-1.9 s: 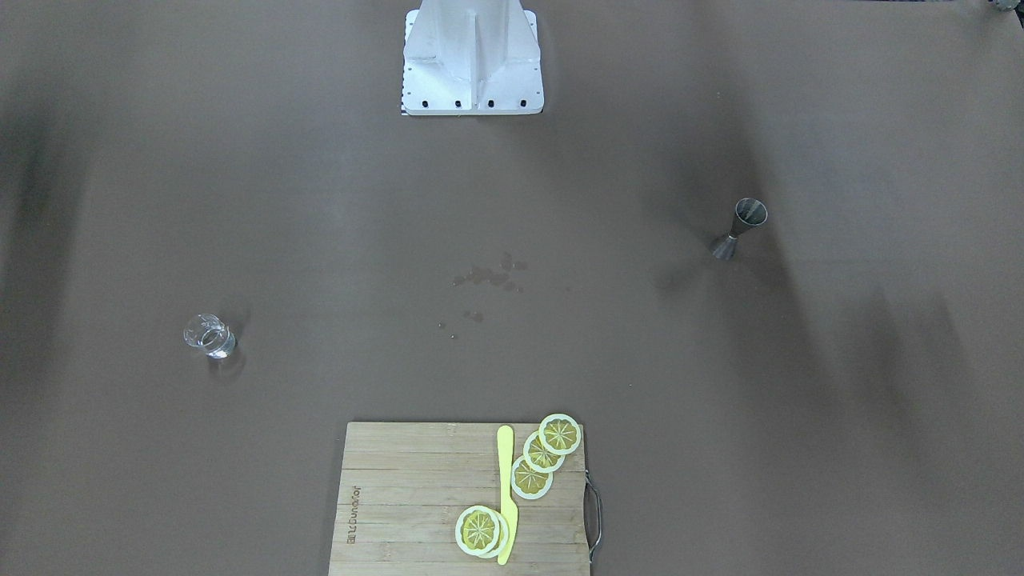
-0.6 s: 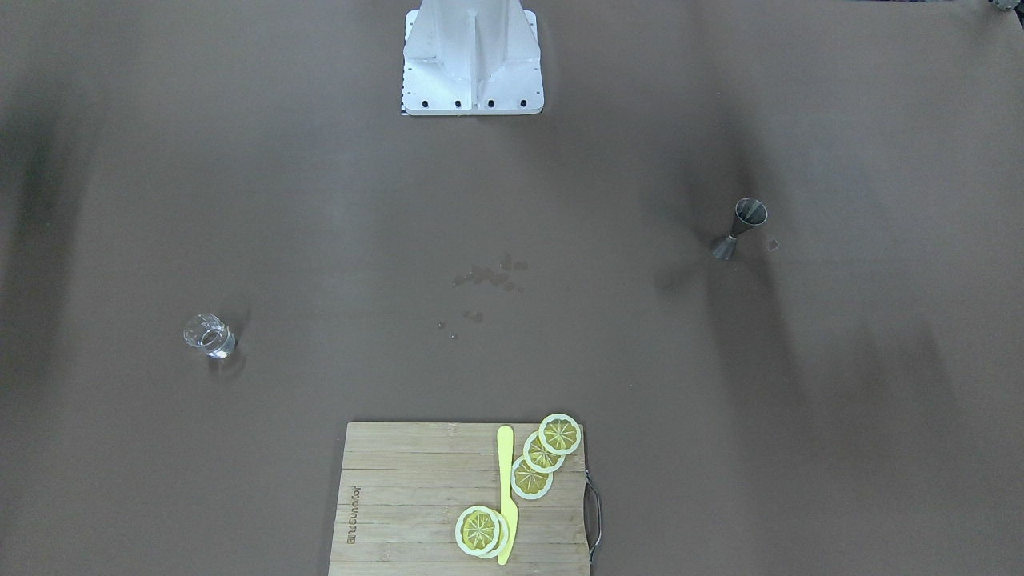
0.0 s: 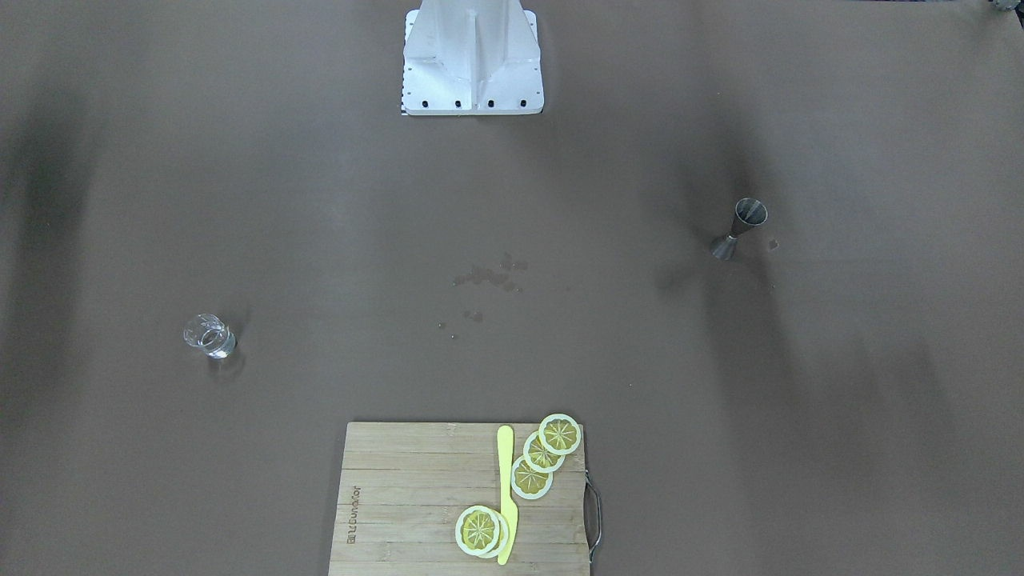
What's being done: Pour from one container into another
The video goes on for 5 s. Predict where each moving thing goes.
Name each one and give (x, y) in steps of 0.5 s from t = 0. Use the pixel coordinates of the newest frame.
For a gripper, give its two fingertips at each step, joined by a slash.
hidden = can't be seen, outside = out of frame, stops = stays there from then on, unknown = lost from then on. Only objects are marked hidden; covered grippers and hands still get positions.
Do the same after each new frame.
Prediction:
robot's left gripper: outside outside outside outside/(1020, 212) outside/(968, 186) (1010, 202)/(948, 168) (964, 212)/(899, 180) (914, 189)/(849, 160) (898, 172)/(835, 144) (849, 175)/(793, 148) (819, 174)/(764, 151)
robot's right gripper: outside outside outside outside (64, 246)/(5, 299) (108, 253)/(62, 308) (131, 270)/(93, 327) (143, 280)/(112, 337) (157, 296)/(129, 352) (183, 301)/(161, 355) (208, 304)/(188, 356)

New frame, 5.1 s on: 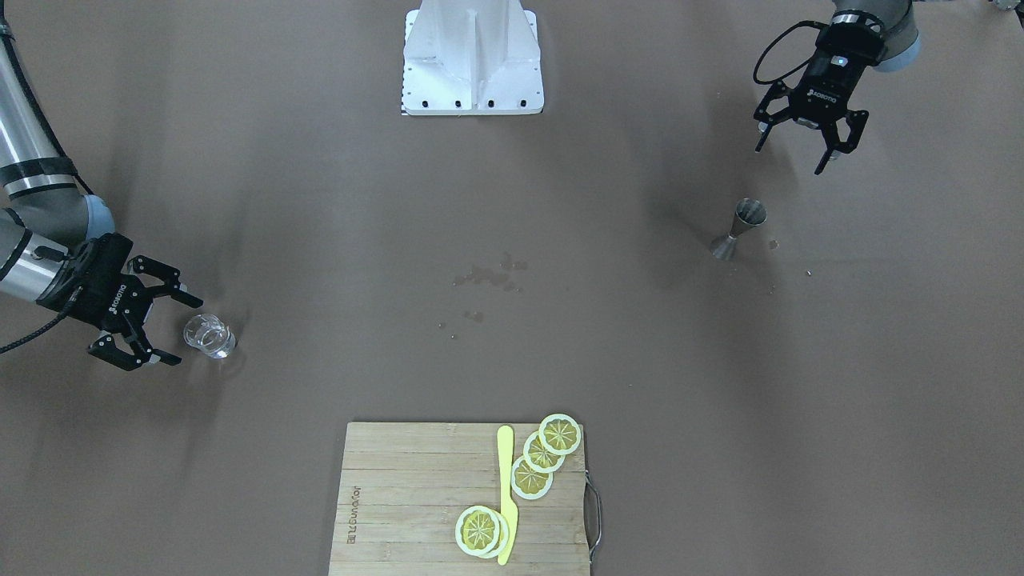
robot's left gripper: (815, 173)/(760, 152) (781, 174)/(727, 156) (771, 175)/(717, 161) (773, 185)/(720, 177) (791, 192)/(739, 189) (785, 196)/(734, 194) (777, 207)/(725, 206) (769, 225)/(717, 228) (772, 239)/(722, 243) (765, 248)/(721, 251) (752, 254)/(733, 255)
robot's right gripper: (211, 306)/(192, 358) (217, 308)/(197, 358) (228, 313)/(207, 364) (238, 316)/(219, 366) (242, 319)/(224, 363) (243, 322)/(229, 359) (242, 327)/(231, 355) (228, 332)/(215, 362) (213, 334)/(198, 366) (220, 335)/(204, 369) (239, 336)/(223, 372)

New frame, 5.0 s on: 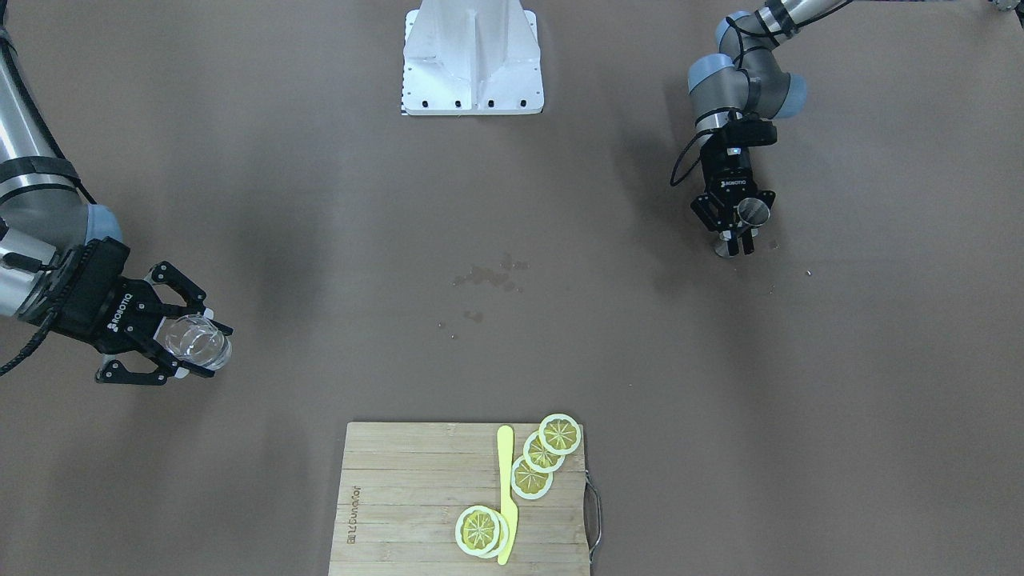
small clear glass cup: (197, 342) (184, 323) (160, 309) (130, 299) (116, 279) (148, 256) (206, 235) (260, 230) (285, 231) (299, 223) (314, 206)
steel double-cone jigger: (741, 227) (736, 223) (700, 228) (646, 241) (601, 291) (587, 339) (592, 375) (592, 375) (564, 354) (516, 319) (492, 288)
robot's left gripper: (753, 254)/(732, 255) (745, 253)/(734, 254) (713, 249)/(702, 249) (656, 263)/(643, 263) (615, 330)/(601, 329) (591, 386)/(576, 384) (601, 411)/(586, 408) (604, 411)/(589, 407) (576, 396)/(562, 392) (525, 361)/(511, 356) (484, 321)/(472, 316)
robot's right gripper: (239, 336)/(224, 372) (230, 319)/(214, 356) (221, 306)/(205, 344) (190, 303)/(171, 342) (163, 278)/(141, 320) (205, 250)/(186, 293) (259, 237)/(243, 281) (305, 234)/(292, 277) (323, 240)/(310, 282) (335, 226)/(324, 266) (358, 195)/(351, 233)

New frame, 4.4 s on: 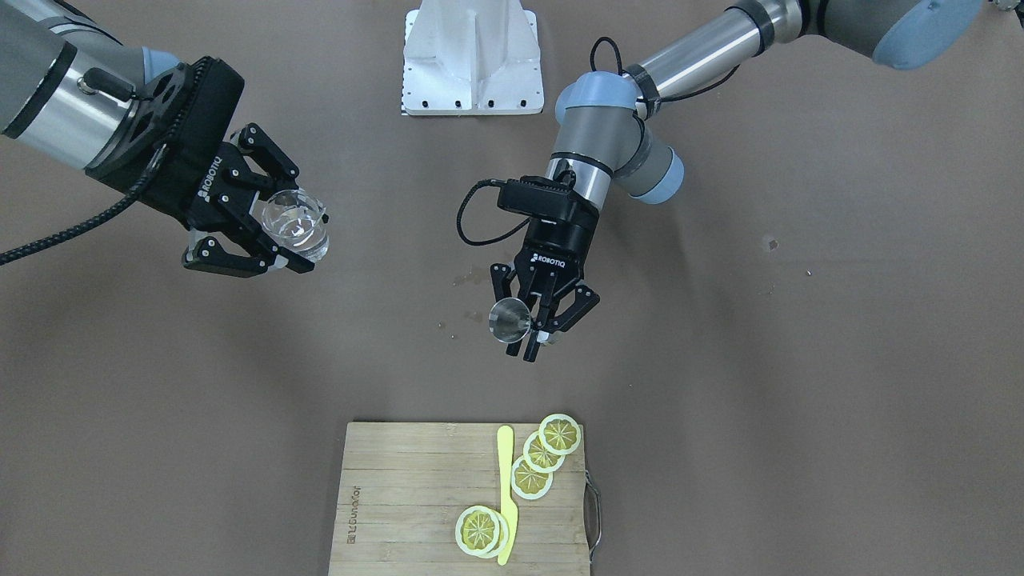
small clear glass cup: (296, 226) (312, 209) (327, 192) (339, 187) (347, 193) (359, 195) (374, 194) (388, 194) (391, 193) (395, 193) (400, 200)
steel double-cone jigger: (520, 325) (496, 293) (472, 262) (460, 243) (458, 236) (455, 233) stops
robot's left gripper: (528, 365)/(515, 360) (491, 328)/(479, 323) (463, 293)/(452, 288) (462, 283)/(451, 278) (460, 276)/(449, 271) (449, 271)/(438, 266) stops
robot's right gripper: (332, 230)/(320, 271) (355, 198)/(346, 236) (366, 191)/(359, 228) (354, 190)/(347, 226) (362, 196)/(356, 233) (375, 210)/(370, 248) (380, 211)/(377, 248) (384, 202)/(385, 239) (383, 195)/(386, 232) (383, 201)/(385, 237) (395, 210)/(398, 248)

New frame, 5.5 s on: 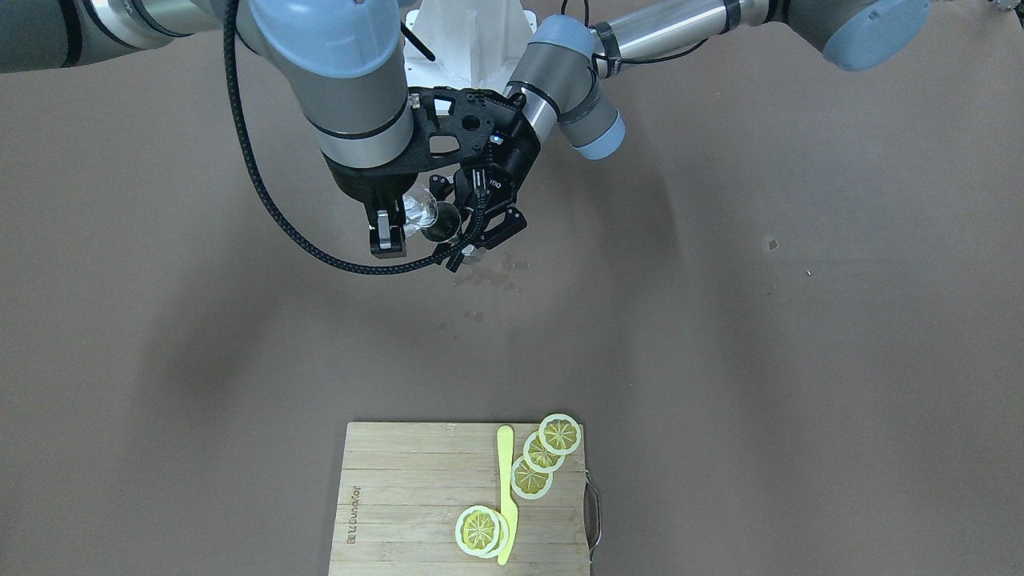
small clear glass cup: (406, 208) (398, 208) (391, 208) (396, 214) (401, 220) (404, 220) (407, 219) (409, 217) (401, 211) (394, 204) (382, 198)
robot's right gripper: (400, 212)/(403, 250) (392, 208)/(396, 246) (381, 204)/(386, 243) (386, 211)/(391, 250) (390, 213)/(395, 253) (387, 212)/(393, 251) (387, 209)/(392, 249) (390, 209)/(395, 249) (389, 208)/(395, 247) (385, 205)/(392, 244) (373, 200)/(382, 239)

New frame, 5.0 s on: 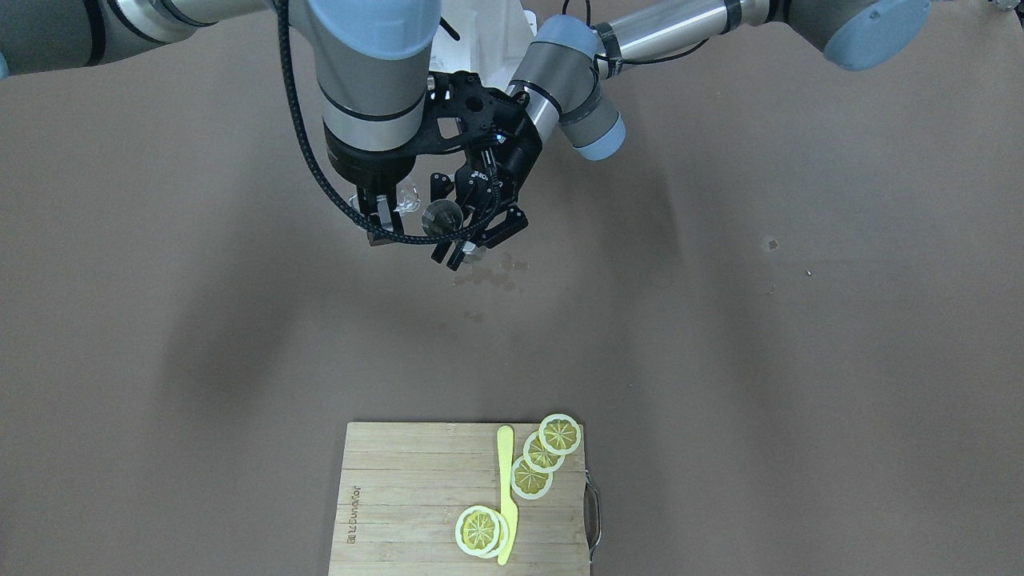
small clear glass cup: (387, 198) (317, 187) (265, 207) (215, 231) (180, 264) (151, 300) (142, 315) (139, 324) (137, 332) (150, 332) (168, 330)
steel double-cone jigger: (451, 232) (453, 231) (487, 234) (526, 237) (584, 236) (651, 233) (689, 231) (717, 230) (746, 229) (767, 227) (784, 224)
robot's left gripper: (449, 271)/(437, 265) (450, 270)/(438, 264) (457, 272)/(445, 266) (501, 277)/(489, 272) (583, 281)/(569, 277) (652, 279)/(637, 277) (705, 259)/(692, 258) (743, 255)/(730, 255) (749, 262)/(736, 262) (772, 261)/(760, 261) (785, 255)/(773, 255)
robot's right gripper: (374, 201)/(383, 239) (313, 196)/(319, 234) (252, 218)/(255, 253) (223, 243)/(225, 276) (195, 257)/(195, 291) (175, 297)/(173, 332) (167, 309)/(165, 343) (162, 317)/(159, 351) (165, 327)/(162, 360) (190, 326)/(185, 357) (200, 324)/(194, 354)

